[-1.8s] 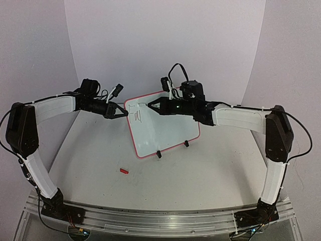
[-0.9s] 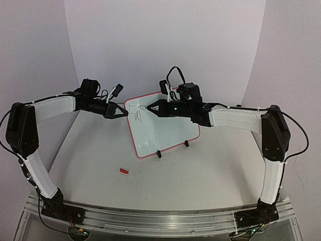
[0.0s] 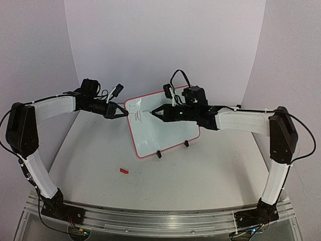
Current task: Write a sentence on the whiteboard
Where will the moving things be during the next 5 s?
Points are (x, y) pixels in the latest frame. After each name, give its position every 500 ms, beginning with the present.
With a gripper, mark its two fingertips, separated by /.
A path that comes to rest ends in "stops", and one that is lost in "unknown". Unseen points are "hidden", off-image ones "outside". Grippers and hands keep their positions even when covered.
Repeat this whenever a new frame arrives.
white marker pen: (153, 112) (151, 115) (154, 113) (155, 111) (153, 106) (154, 114) (155, 120) (156, 110) (155, 104) (156, 112) (156, 119)
right gripper: (151, 111)/(151, 113) (150, 114)/(150, 116) (153, 112)/(153, 114) (153, 110)/(153, 112) (152, 105)/(152, 107) (152, 113)/(152, 115) (153, 119)/(153, 121) (155, 109)/(155, 111) (153, 103)/(153, 105) (154, 111)/(154, 113) (155, 118)/(155, 120)

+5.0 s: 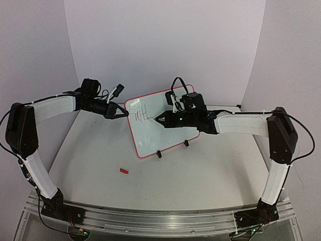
white marker pen: (156, 119) (156, 116) (157, 114) (160, 112) (163, 110) (167, 109) (169, 109) (170, 108) (171, 113) (172, 112) (171, 106)
right gripper: (155, 118)/(155, 120) (155, 115)/(155, 117) (156, 112)/(156, 114) (159, 111)/(159, 113) (162, 109)/(162, 111) (165, 108)/(165, 110) (168, 108)/(168, 110) (169, 107)/(169, 109) (169, 112)/(169, 114) (171, 111)/(171, 113) (170, 104)/(170, 106)

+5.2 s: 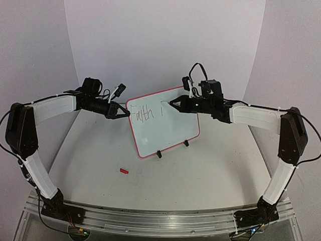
white marker pen: (171, 103) (170, 105) (172, 105) (173, 106) (173, 108) (173, 116) (173, 110) (173, 107) (175, 109) (177, 114) (178, 110)
right gripper: (170, 102)/(170, 104) (169, 104)/(169, 106) (170, 104)/(170, 106) (172, 105)/(172, 107) (172, 107)/(172, 109) (172, 115)/(172, 117) (172, 108)/(172, 110) (172, 106)/(172, 108) (174, 108)/(174, 110) (176, 113)/(176, 115) (177, 109)/(177, 111)

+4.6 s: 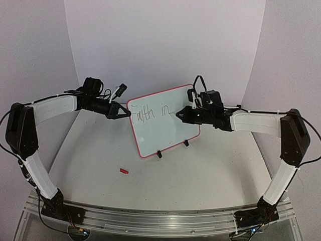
white marker pen: (177, 114) (179, 109) (180, 106) (181, 109) (183, 111) (184, 105) (183, 107) (182, 116) (183, 112) (184, 107) (184, 107)
right gripper: (176, 113)/(176, 115) (178, 108)/(178, 110) (179, 105)/(179, 107) (180, 108)/(180, 110) (182, 110)/(182, 112) (183, 104)/(183, 106) (182, 106)/(182, 108) (181, 115)/(181, 117) (182, 111)/(182, 113) (183, 106)/(183, 108) (183, 106)/(183, 108)

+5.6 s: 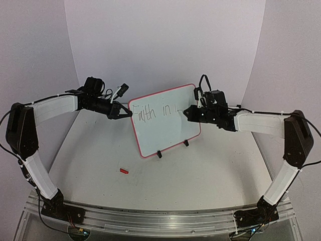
white marker pen: (184, 112) (181, 117) (181, 114) (182, 112) (182, 112) (183, 113) (183, 113) (183, 114) (181, 116) (187, 110) (190, 107)
right gripper: (184, 111)/(184, 113) (180, 116)/(180, 118) (181, 113)/(181, 115) (181, 111)/(181, 113) (181, 111)/(181, 113) (182, 112)/(182, 114) (182, 112)/(182, 114) (182, 113)/(182, 115) (180, 115)/(180, 117) (186, 108)/(186, 110) (189, 106)/(189, 108)

